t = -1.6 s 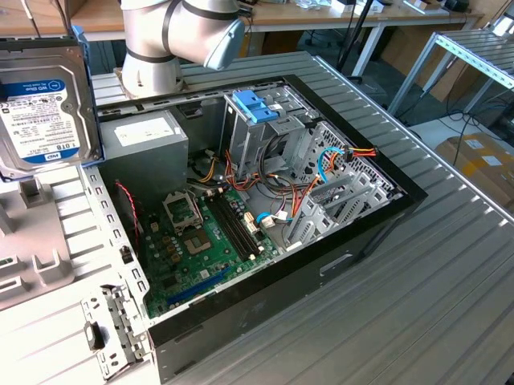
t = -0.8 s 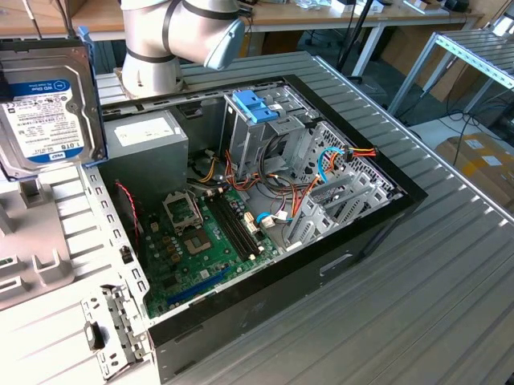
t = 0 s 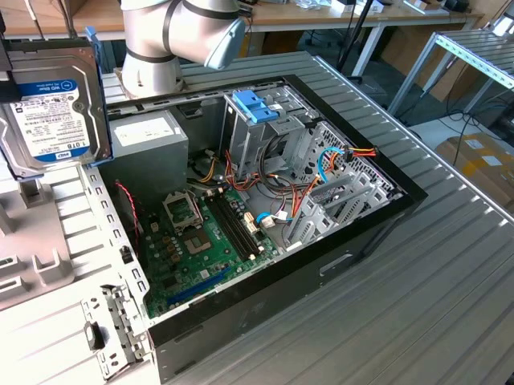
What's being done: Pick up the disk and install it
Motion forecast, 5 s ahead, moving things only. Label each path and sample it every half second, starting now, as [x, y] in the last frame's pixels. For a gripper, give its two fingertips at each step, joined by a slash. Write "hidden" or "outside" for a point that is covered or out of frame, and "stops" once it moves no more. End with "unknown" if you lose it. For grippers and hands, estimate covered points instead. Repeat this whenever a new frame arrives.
hard disk in blue caddy: [50, 109] [54, 109] [58, 108] [62, 108] [66, 108] [69, 107] [72, 107] [74, 106] [73, 103] [72, 99] [72, 95]
gripper: [9, 89]/[13, 106] [14, 89]/[19, 105] [20, 89]/[25, 105] [24, 88]/[29, 105] [29, 88]/[35, 104] [34, 88]/[40, 104] [40, 88]/[46, 104] [41, 87]/[47, 103] [40, 83]/[46, 99] [38, 78]/[44, 94] [37, 74]/[43, 90]

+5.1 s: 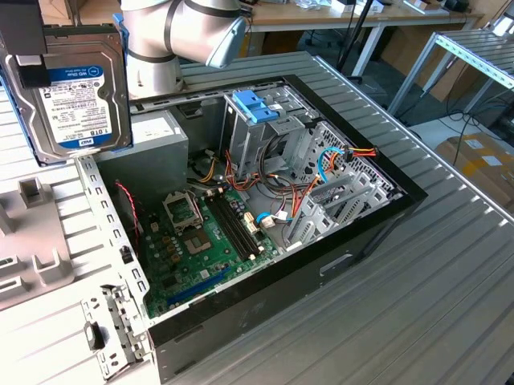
hard disk in blue caddy: [71, 95] [73, 97] [74, 99] [75, 101] [76, 103] [77, 105] [78, 108] [80, 110] [81, 112] [82, 114] [83, 116]
gripper: [37, 74]/[43, 90] [37, 74]/[43, 90] [37, 75]/[43, 91] [39, 80]/[45, 96] [40, 82]/[46, 98] [41, 84]/[47, 101] [42, 87]/[48, 104] [42, 89]/[49, 106] [43, 91]/[50, 108] [44, 93]/[51, 111] [45, 95]/[52, 113]

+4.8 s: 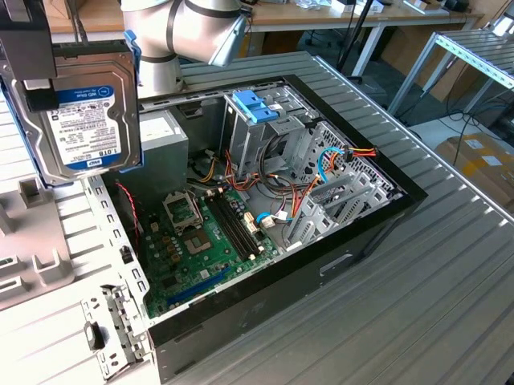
hard disk in blue caddy: [83, 115] [84, 118] [85, 120] [87, 122] [88, 125] [90, 128] [92, 129] [94, 130] [97, 130] [99, 130] [102, 130]
gripper: [45, 94]/[51, 112] [45, 96]/[52, 114] [46, 98]/[53, 116] [47, 100]/[54, 119] [48, 103]/[55, 122] [49, 107]/[57, 126] [51, 109]/[58, 128] [53, 109]/[61, 128] [57, 109]/[65, 128] [61, 109]/[69, 128] [65, 109]/[73, 128]

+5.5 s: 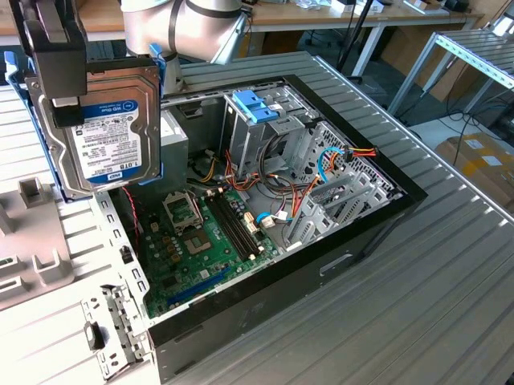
hard disk in blue caddy: [105, 130] [108, 131] [111, 132] [113, 134] [116, 137] [118, 140] [120, 144] [123, 147] [126, 150] [128, 153] [130, 156]
gripper: [68, 109]/[76, 127] [72, 109]/[80, 128] [75, 110]/[83, 128] [77, 111]/[86, 130] [80, 115]/[88, 134] [82, 118]/[91, 137] [84, 121]/[94, 140] [87, 123]/[96, 143] [90, 127]/[99, 148] [92, 130]/[102, 151] [94, 133]/[104, 154]

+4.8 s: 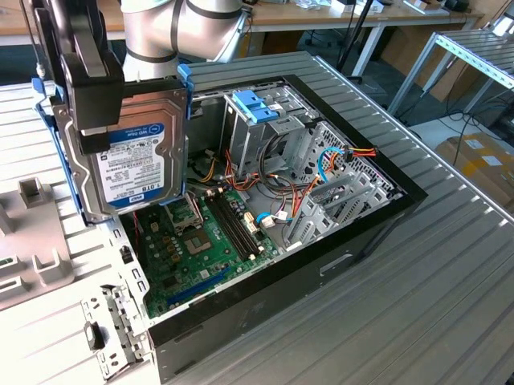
hard disk in blue caddy: [129, 155] [132, 158] [135, 161] [137, 164] [140, 167] [143, 171] [146, 174] [149, 179] [155, 186] [161, 193] [166, 200]
gripper: [94, 132]/[103, 153] [96, 134]/[106, 156] [99, 138]/[109, 159] [101, 141]/[111, 162] [104, 144]/[114, 166] [108, 148]/[118, 170] [111, 151]/[121, 174] [113, 154]/[124, 177] [116, 157]/[127, 181] [119, 161]/[131, 185] [134, 180]/[147, 205]

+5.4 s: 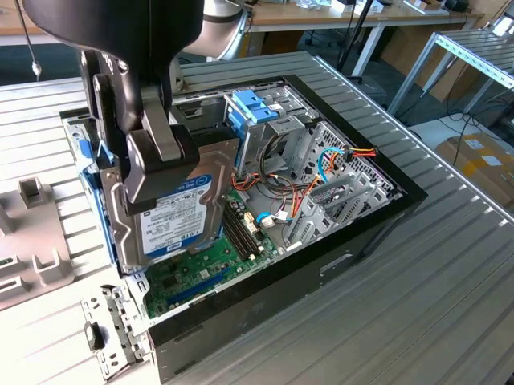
hard disk in blue caddy: [171, 206] [177, 208] [186, 208] [191, 207] [196, 207] [199, 206] [203, 206] [206, 205] [210, 204] [214, 204] [217, 203]
gripper: [137, 183]/[150, 209] [140, 186]/[154, 212] [150, 186]/[164, 211] [157, 185]/[171, 211] [162, 185]/[176, 210] [166, 184]/[180, 209] [171, 183]/[185, 208] [174, 183]/[188, 207] [178, 182]/[193, 206] [182, 181]/[197, 205] [186, 180]/[201, 204]

